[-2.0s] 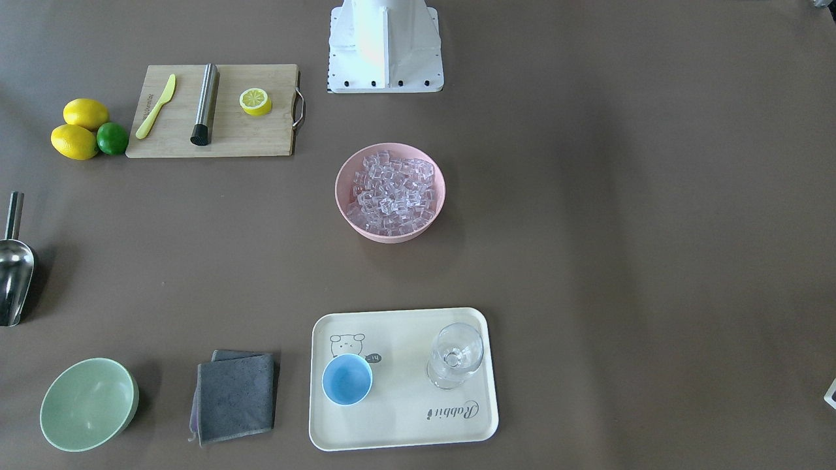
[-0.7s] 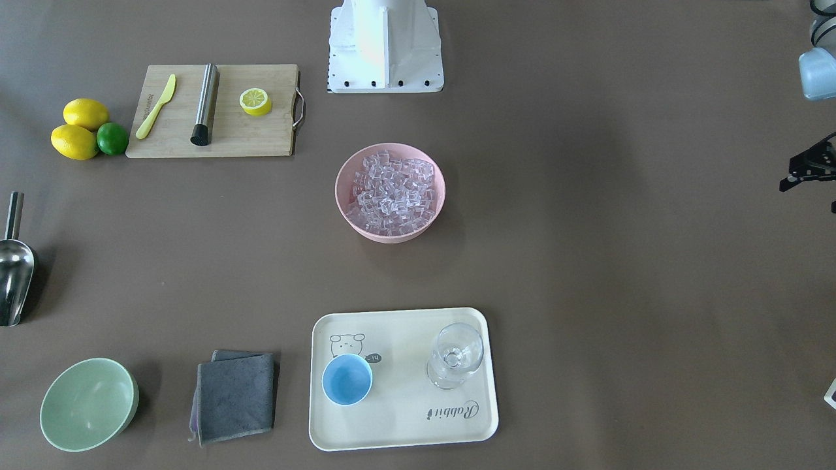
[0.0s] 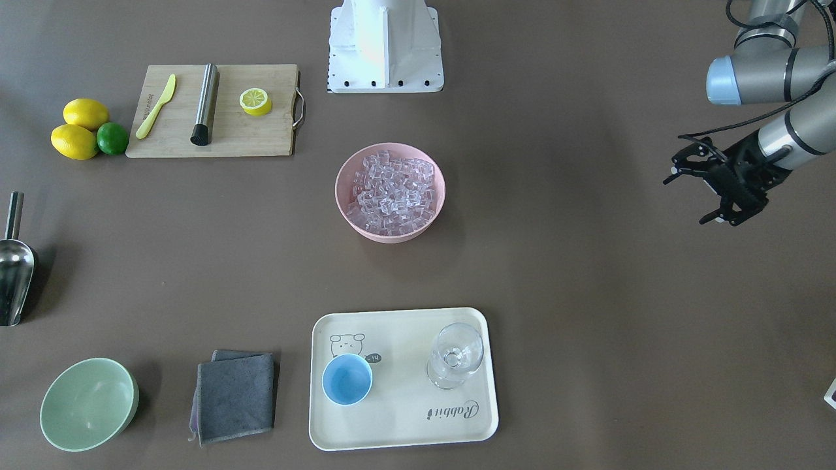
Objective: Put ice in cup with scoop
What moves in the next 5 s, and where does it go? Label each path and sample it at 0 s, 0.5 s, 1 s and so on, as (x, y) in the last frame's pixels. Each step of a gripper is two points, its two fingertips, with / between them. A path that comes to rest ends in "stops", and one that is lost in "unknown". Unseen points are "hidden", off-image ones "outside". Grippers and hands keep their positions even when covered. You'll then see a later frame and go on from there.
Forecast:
robot's left gripper: (707, 220)/(671, 184) (631, 205)/(608, 163) (582, 215)/(566, 173) (536, 212)/(525, 170) (493, 212)/(486, 173) (469, 221)/(461, 184) (458, 225)/(447, 187) stops
robot's right gripper: outside outside outside outside (20, 203)/outside (28, 205)/outside (31, 207)/outside (33, 207)/outside (35, 207)/outside (36, 209)/(5, 211) (33, 210)/(15, 211)

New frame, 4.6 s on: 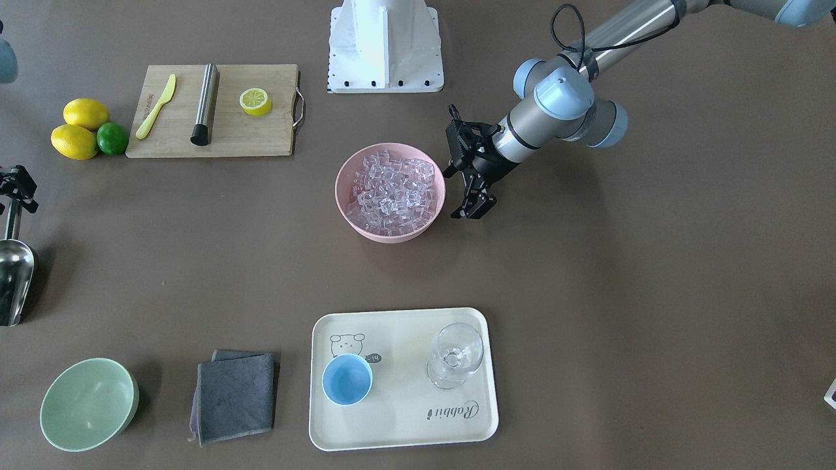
metal scoop: (12, 268) (18, 260) (25, 251) (36, 234) (53, 215) (77, 208) (102, 201) (158, 188) (221, 174) (271, 168) (317, 163)
robot's right gripper: (36, 209)/(6, 211) (32, 210)/(17, 211) (34, 205)/(23, 207) (33, 170)/(21, 174) (26, 161)/(14, 167) (21, 154)/(8, 162) (25, 165)/(14, 175) (75, 170)/(69, 180) (140, 155)/(137, 166) (211, 147)/(209, 158) (245, 142)/(244, 153)

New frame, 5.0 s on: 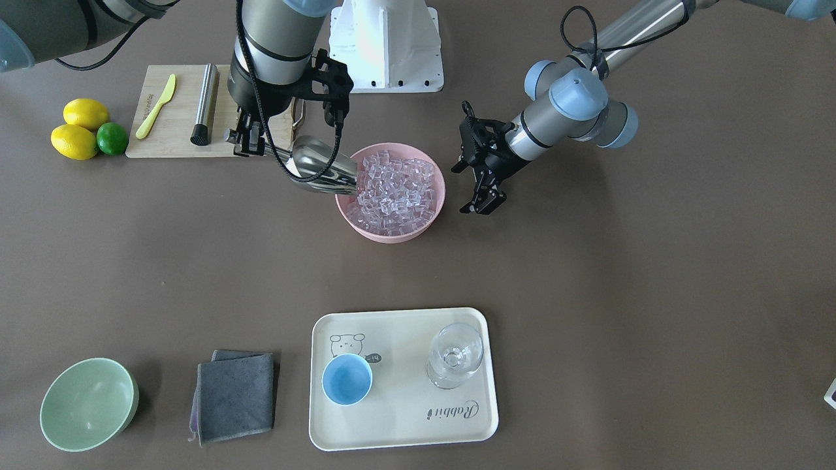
metal scoop: (316, 163) (325, 165) (334, 167) (341, 169) (345, 173) (348, 176) (352, 179) (355, 183) (359, 186) (364, 188) (368, 189)
small heap of ice cubes: (389, 195) (389, 195) (389, 195) (390, 195) (391, 195) (392, 196) (394, 195) (397, 194) (400, 193) (406, 192) (410, 191)
robot's right gripper: (243, 142)/(242, 153) (253, 142)/(253, 154) (261, 146)/(260, 157) (279, 148)/(279, 159) (275, 153)/(275, 164) (285, 157)/(286, 168) (299, 165)/(299, 175) (300, 177)/(301, 187) (294, 178)/(295, 187) (302, 188)/(303, 197) (308, 189)/(309, 198)

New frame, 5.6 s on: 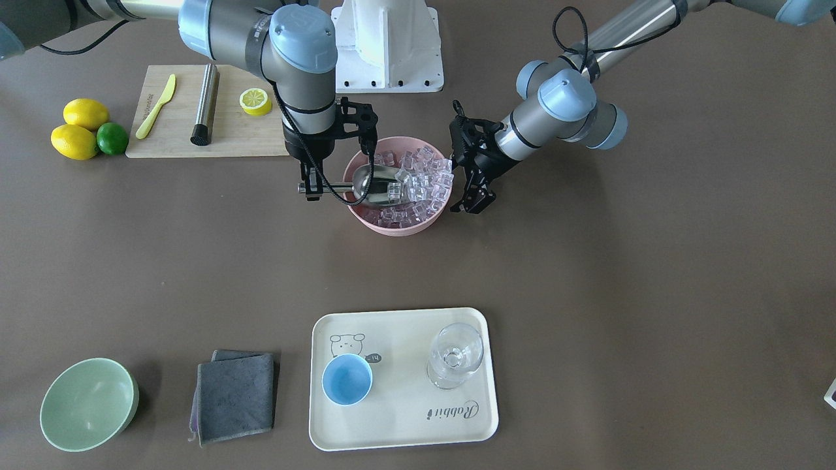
metal scoop: (370, 187) (365, 190) (361, 192) (360, 192) (358, 192) (324, 232) (290, 275) (259, 319) (267, 327) (275, 335) (281, 340)
small heap of ice cubes: (409, 188) (402, 192) (397, 195) (392, 195) (387, 195) (351, 244) (316, 294) (282, 341) (290, 348) (298, 355) (304, 359)
single clear ice cube: (428, 206) (428, 248) (427, 273) stops
robot's left gripper: (451, 216)/(443, 178) (451, 216)/(443, 178) (451, 216)/(443, 178) (451, 215)/(443, 178) (453, 215)/(445, 177) (466, 216)/(457, 176) (477, 212)/(468, 170) (485, 195)/(475, 152) (517, 206)/(499, 163) (555, 217)/(526, 178) (686, 222)/(641, 199)
robot's right gripper: (313, 189)/(314, 198) (309, 192)/(310, 201) (299, 197)/(299, 207) (297, 193)/(297, 203) (290, 192)/(289, 202) (261, 211)/(258, 222) (224, 242)/(216, 252) (206, 267)/(196, 276) (210, 282)/(200, 293) (214, 290)/(204, 301) (216, 283)/(207, 294)

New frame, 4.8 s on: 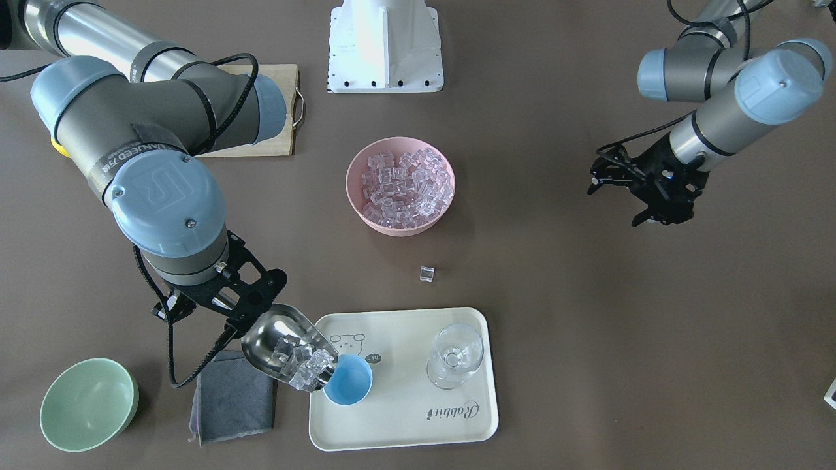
metal scoop: (281, 341) (282, 337) (284, 334) (285, 333) (287, 332) (239, 315) (127, 277) (36, 249) (1, 244) (0, 250) (0, 256)
small heap of ice cubes: (303, 360) (307, 357) (312, 355) (328, 365) (344, 375) (353, 381) stops
robot's left gripper: (632, 222)/(591, 193) (795, 210)/(746, 201) outside outside outside outside stops
robot's right gripper: (214, 286)/(205, 297) (215, 280)/(206, 291) (211, 285)/(203, 297) (214, 284)/(206, 296) (212, 287)/(204, 299) (193, 274)/(184, 286) (109, 209)/(94, 216) (55, 180)/(41, 181) (28, 186)/(16, 185) (19, 187)/(8, 187) (14, 195)/(3, 195)

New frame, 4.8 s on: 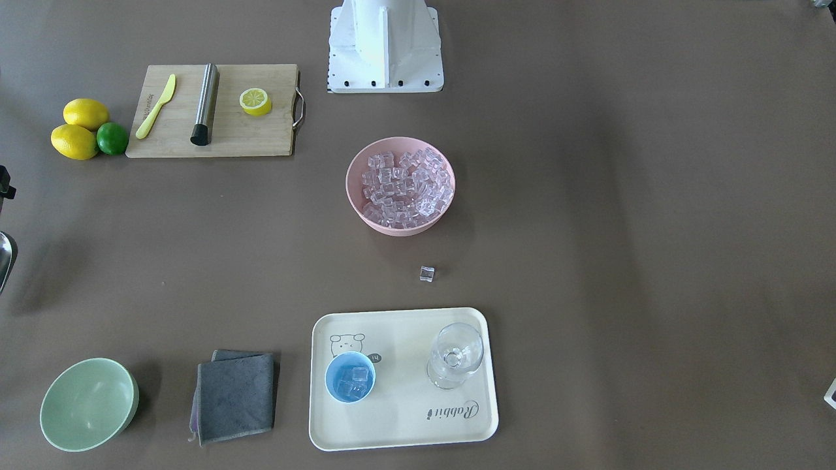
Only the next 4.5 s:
robot's right gripper: (15, 194)/(4, 193) (14, 198)/(3, 197) (14, 200)/(3, 200) (14, 204)/(2, 204) (26, 202)/outside outside outside outside stops

